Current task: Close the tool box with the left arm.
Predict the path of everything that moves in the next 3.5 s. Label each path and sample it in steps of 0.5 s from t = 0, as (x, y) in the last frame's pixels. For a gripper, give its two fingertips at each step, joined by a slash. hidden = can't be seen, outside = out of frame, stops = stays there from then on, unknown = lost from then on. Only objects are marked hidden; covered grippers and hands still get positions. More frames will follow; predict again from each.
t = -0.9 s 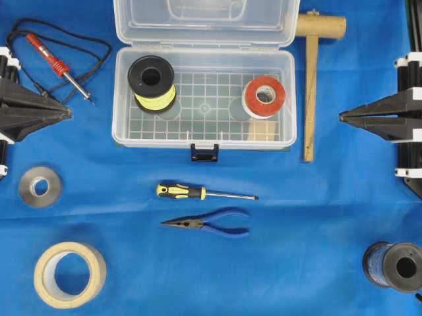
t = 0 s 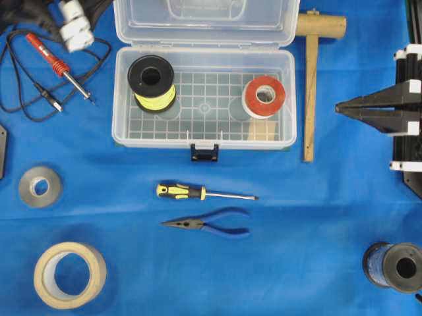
clear plastic toolbox lid: (206, 21) (206, 21) (206, 21) (207, 21) (210, 22) (208, 44) (207, 66) (205, 88)
robot's left gripper: outside outside outside outside outside/(181, 20) (155, 82)/(167, 128) (136, 145)/(139, 197) (94, 119)/(82, 177)
robot's right gripper: (367, 91)/(366, 81) (359, 92)/(359, 82) (355, 92)/(355, 83) stops

